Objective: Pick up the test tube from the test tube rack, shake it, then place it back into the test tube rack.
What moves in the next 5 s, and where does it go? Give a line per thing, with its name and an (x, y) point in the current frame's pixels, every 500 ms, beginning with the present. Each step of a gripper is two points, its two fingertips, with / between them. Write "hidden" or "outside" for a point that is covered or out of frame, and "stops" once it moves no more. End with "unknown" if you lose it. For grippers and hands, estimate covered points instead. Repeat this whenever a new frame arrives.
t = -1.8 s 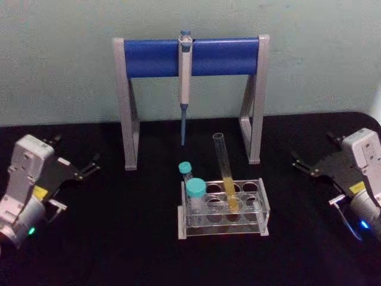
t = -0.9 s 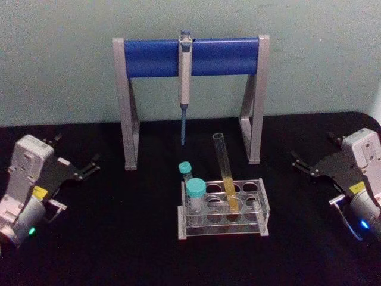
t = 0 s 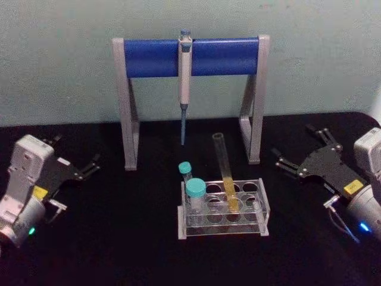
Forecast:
glass test tube with yellow liquid: (226, 173) (226, 173) (226, 173) (226, 173) (226, 173) (226, 173) (226, 173) (226, 173) (227, 171) (229, 169) (231, 159)
robot's right gripper: (277, 149)/(310, 126) (246, 158)/(275, 132) (223, 164)/(249, 137) (215, 164)/(239, 139) (212, 164)/(235, 140) (211, 166)/(234, 141) (212, 165)/(234, 141) (216, 159)/(229, 146) (221, 156)/(226, 150) (221, 156)/(226, 150) (227, 144)/(233, 138)

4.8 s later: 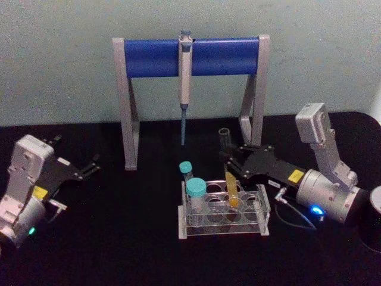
glass test tube with yellow liquid: (229, 167) (238, 148) (256, 124) (255, 120) (246, 133) (258, 142) (267, 132) (263, 138) (260, 145) (256, 137) (241, 132)
robot's right gripper: (223, 152)/(229, 146) (231, 129)/(238, 123) (254, 106)/(262, 101) (253, 104)/(261, 99) (239, 116)/(245, 110) (261, 129)/(268, 123) (262, 107)/(270, 102) (238, 113)/(245, 107) (244, 136)/(249, 129) (257, 117)/(264, 110) (237, 113)/(244, 107)

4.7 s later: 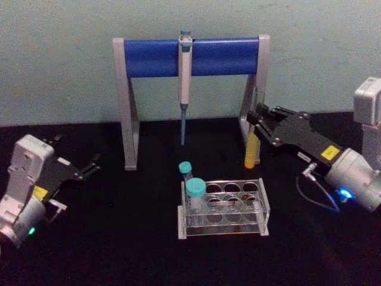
glass test tube with yellow liquid: (254, 127) (230, 135) (240, 156) (240, 142) (232, 137) (236, 152) (239, 150) (237, 150) (234, 152) (232, 155) (231, 159)
robot's right gripper: (252, 111)/(259, 106) (230, 119)/(236, 113) (238, 138)/(243, 131) (242, 124)/(249, 118) (229, 119)/(236, 113) (232, 136)/(237, 129) (238, 132)/(244, 126) (234, 134)/(240, 128) (232, 136)/(238, 130) (230, 139)/(236, 133) (229, 143)/(235, 137)

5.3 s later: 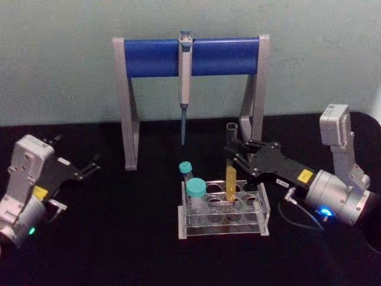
glass test tube with yellow liquid: (231, 162) (231, 166) (231, 170) (231, 172) (232, 173) (232, 173) (226, 173) stops
robot's right gripper: (228, 147)/(233, 141) (226, 152)/(232, 146) (227, 155)/(232, 149) (227, 157)/(232, 151) (227, 158)/(232, 152) (227, 158)/(233, 152) (224, 160)/(234, 149) (219, 166)/(239, 144) (222, 159)/(245, 134) (268, 128)/(304, 111) (273, 152)/(307, 139)

